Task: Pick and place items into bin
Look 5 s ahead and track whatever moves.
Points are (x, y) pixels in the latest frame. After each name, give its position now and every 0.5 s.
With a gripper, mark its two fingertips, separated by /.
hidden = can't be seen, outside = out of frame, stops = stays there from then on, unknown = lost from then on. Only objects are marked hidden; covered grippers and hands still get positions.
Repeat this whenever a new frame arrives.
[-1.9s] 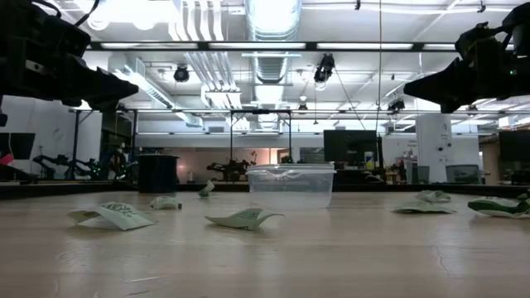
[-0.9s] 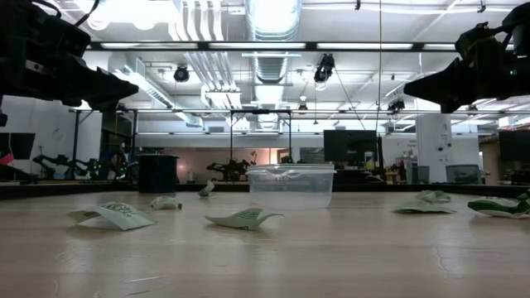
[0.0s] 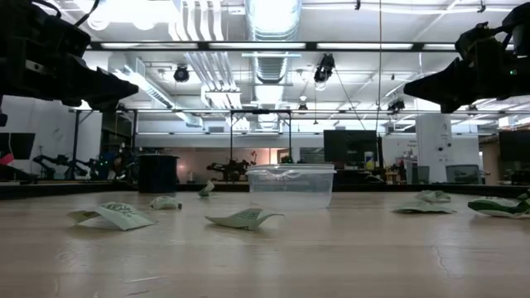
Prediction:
robot's right gripper: (404, 89)/(403, 91) (404, 89)/(403, 91) (404, 87)/(403, 89) (404, 63)/(403, 67) outside outside outside outside outside (425, 61)/(423, 64) (508, 116)/(503, 119)

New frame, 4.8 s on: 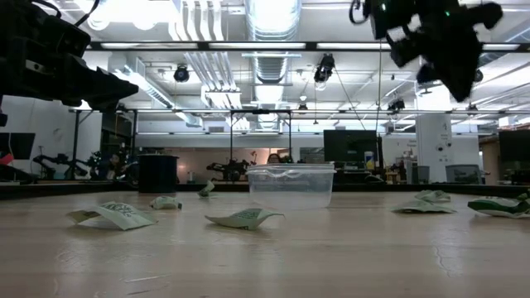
robot's right gripper: (469, 98)/(466, 101) outside outside/(527, 135) outside/(512, 145) outside/(515, 154) (523, 154)/(502, 159) (523, 155)/(502, 160) (467, 135)/(452, 150) (481, 150)/(463, 154) (493, 157)/(476, 159) (498, 151)/(483, 154)

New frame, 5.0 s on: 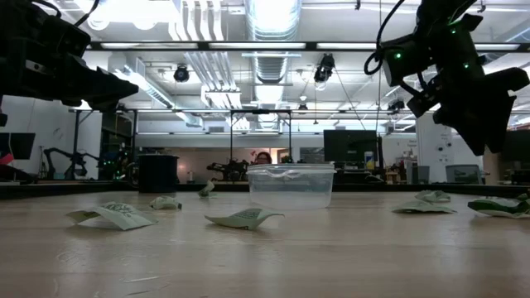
robot's right gripper: (498, 151)/(483, 154) (524, 154)/(507, 157) outside/(516, 165) outside/(524, 172) outside/(526, 175) outside outside/(526, 181) outside/(525, 188) outside/(527, 190) outside/(528, 192) outside

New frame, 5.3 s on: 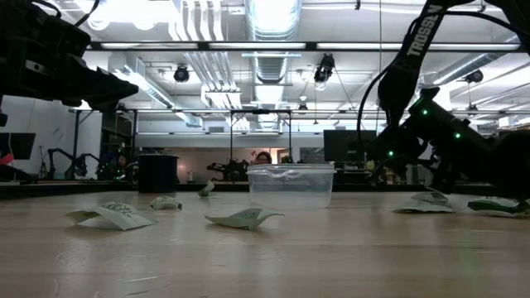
small crumpled green wrapper: (527, 199) (520, 195) (495, 176) (458, 143) (418, 116) (378, 90) (345, 70) (321, 62) (290, 74) (276, 111) (279, 122)
robot's right gripper: outside outside (501, 178)/(500, 178) (462, 149)/(461, 149) (410, 142)/(410, 143) (363, 94)/(363, 95) (342, 65)/(342, 66) (318, 56)/(318, 57) (286, 71)/(286, 72) (275, 109)/(275, 110) (277, 120)/(278, 122)

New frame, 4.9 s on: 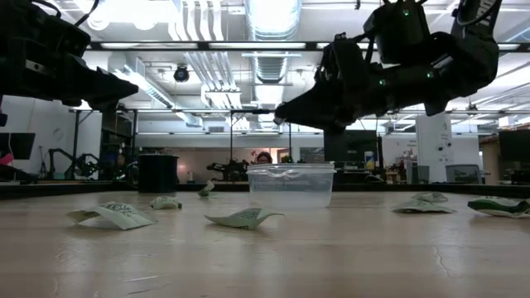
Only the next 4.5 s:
small crumpled green wrapper: (279, 119) (280, 153) (282, 193) stops
robot's right gripper: (276, 115)/(277, 117) (277, 120)/(278, 125) (289, 120)/(289, 128) (366, 131)/(362, 139) (419, 119)/(404, 131) (426, 160)/(405, 167) (452, 200)/(423, 200) (456, 223)/(428, 220) (442, 221)/(429, 218) (432, 218)/(431, 218)

